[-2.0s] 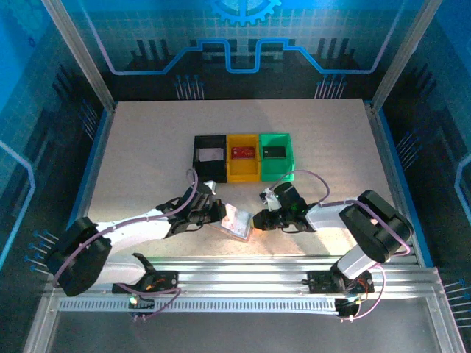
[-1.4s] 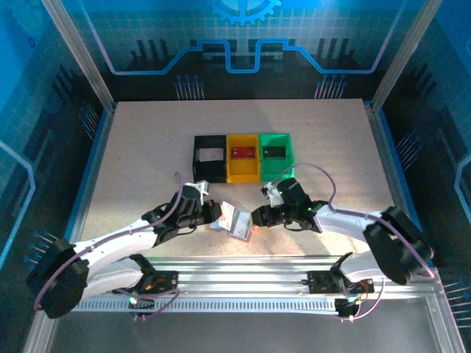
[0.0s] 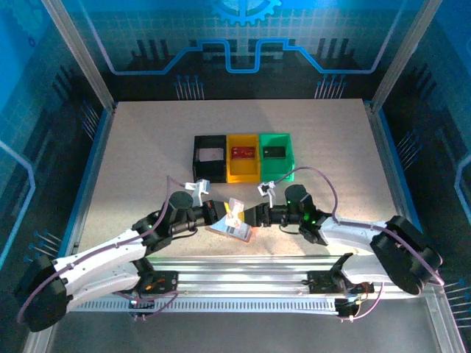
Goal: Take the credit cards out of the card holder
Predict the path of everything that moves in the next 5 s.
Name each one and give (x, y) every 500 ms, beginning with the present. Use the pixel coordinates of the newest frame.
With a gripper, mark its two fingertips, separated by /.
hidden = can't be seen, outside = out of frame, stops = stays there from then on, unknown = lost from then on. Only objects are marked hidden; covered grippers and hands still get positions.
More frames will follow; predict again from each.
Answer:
pale pink patterned card: (234, 213) (237, 212) (235, 210) (237, 212) (235, 234) (233, 248) (231, 252) (227, 242) (209, 180) (211, 159) (212, 149)
robot's left gripper: (227, 203)/(227, 203) (228, 203)/(228, 203) (228, 201)/(228, 201) (215, 206)/(228, 203) (215, 217)/(230, 221) (221, 236)/(230, 240) (226, 242)/(229, 243) (222, 232)/(222, 232) (202, 176)/(202, 176) (207, 152)/(207, 152) (211, 142)/(211, 142)
robot's right gripper: (239, 214)/(245, 212) (236, 221)/(239, 219) (240, 216)/(241, 216) (244, 217)/(244, 217) (241, 238)/(241, 238) (239, 249)/(239, 249) (239, 251)/(239, 251) (243, 240)/(245, 233) (267, 208)/(282, 197) (271, 209)/(288, 197) (273, 210)/(290, 198)

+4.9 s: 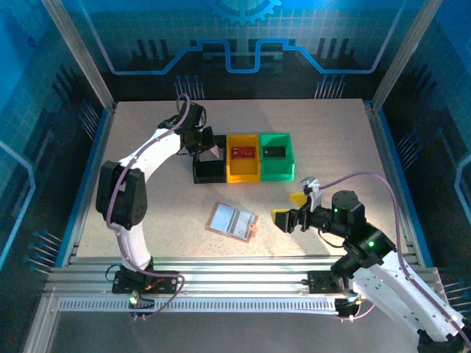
robot's left gripper: (210, 143)/(210, 143) (214, 138)/(214, 138) (210, 138)/(210, 138) (211, 142)/(211, 142) (210, 144)/(213, 143) (210, 144)/(213, 142) (207, 137)/(211, 135) (208, 150)/(213, 148) (223, 199)/(228, 196) (218, 214)/(222, 212) (215, 220)/(219, 218)
robot's right gripper: (273, 210)/(290, 198) (272, 212)/(289, 200) (272, 213)/(288, 201) (271, 215)/(287, 202) (270, 216)/(286, 203) (270, 216)/(286, 203) (270, 216)/(286, 203) (267, 219)/(283, 210) (258, 231)/(263, 229) (246, 225)/(252, 225) (243, 225)/(249, 225)

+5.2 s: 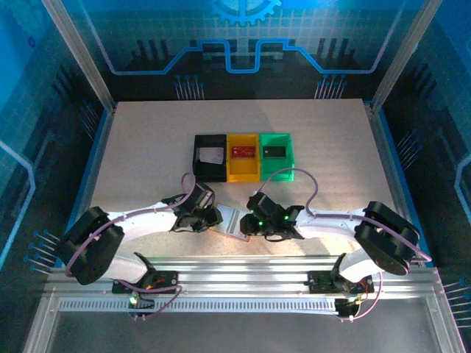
orange card holder with clear sleeves: (232, 222) (232, 222) (232, 222) (232, 222) (232, 222) (232, 222) (232, 222) (232, 222) (230, 222) (225, 224) (222, 227)
pale card with a grey stripe: (239, 224) (239, 224) (239, 224) (239, 224) (239, 224) (239, 224) (239, 224) (239, 223) (236, 222) (228, 223) (219, 225)
robot's left gripper: (215, 220)/(219, 218) (219, 221)/(223, 218) (218, 221)/(222, 219) (215, 222)/(219, 220) (215, 222)/(219, 220) (216, 223)/(219, 220) (217, 222)/(220, 219) (217, 222)/(221, 219) (216, 222)/(219, 220) (211, 225)/(215, 222) (200, 229)/(205, 226)
robot's right gripper: (244, 226)/(249, 226) (233, 224)/(240, 224) (236, 227)/(243, 227) (243, 223)/(250, 223) (245, 223)/(250, 223) (245, 223)/(250, 223) (246, 222)/(248, 222) (247, 222)/(247, 222) (245, 220)/(245, 220) (233, 214)/(233, 214) (221, 217)/(221, 217)

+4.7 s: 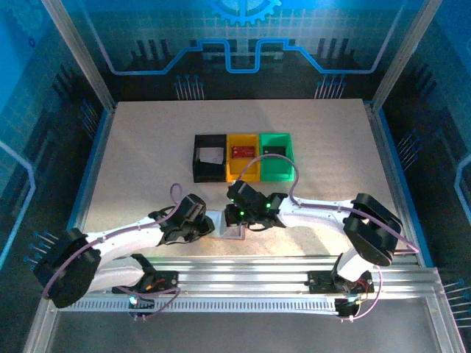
pale card with a grey stripe: (224, 223) (215, 226) stops
robot's left gripper: (207, 228)/(211, 225) (196, 231)/(201, 227) (187, 235)/(193, 231) (193, 230)/(201, 226) (196, 234)/(204, 229) stops
robot's right gripper: (229, 215)/(229, 215) (215, 218)/(216, 218) (210, 221)/(215, 220) (218, 226)/(222, 225) (221, 227)/(225, 226) (219, 227)/(223, 226) stops

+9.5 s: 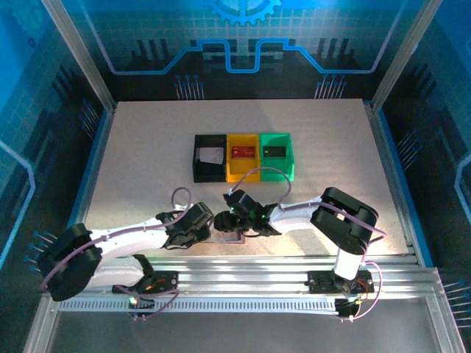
orange card holder with clear sleeves: (222, 229) (222, 229) (222, 230) (222, 230) (222, 234) (222, 238) (223, 231) (223, 221) stops
pale card with a grey stripe: (216, 228) (216, 228) (217, 228) (217, 229) (217, 231) (217, 234) (219, 229) (224, 221) (229, 218) (228, 221) (228, 225)
robot's left gripper: (197, 235)/(205, 231) (197, 235)/(205, 231) (197, 235)/(205, 231) (197, 235)/(205, 231) (197, 235)/(205, 231) (197, 234)/(205, 230) (197, 234)/(205, 229) (197, 234)/(206, 229) (198, 233)/(207, 228) (203, 220)/(212, 215) (207, 211)/(218, 207)
robot's right gripper: (216, 224)/(222, 223) (216, 224)/(221, 223) (217, 224)/(221, 224) (217, 227)/(220, 227) (215, 241)/(217, 240) (217, 243)/(217, 243) (223, 235)/(223, 235) (224, 226)/(224, 226) (230, 223)/(230, 223) (237, 214)/(237, 214) (233, 227)/(233, 227)

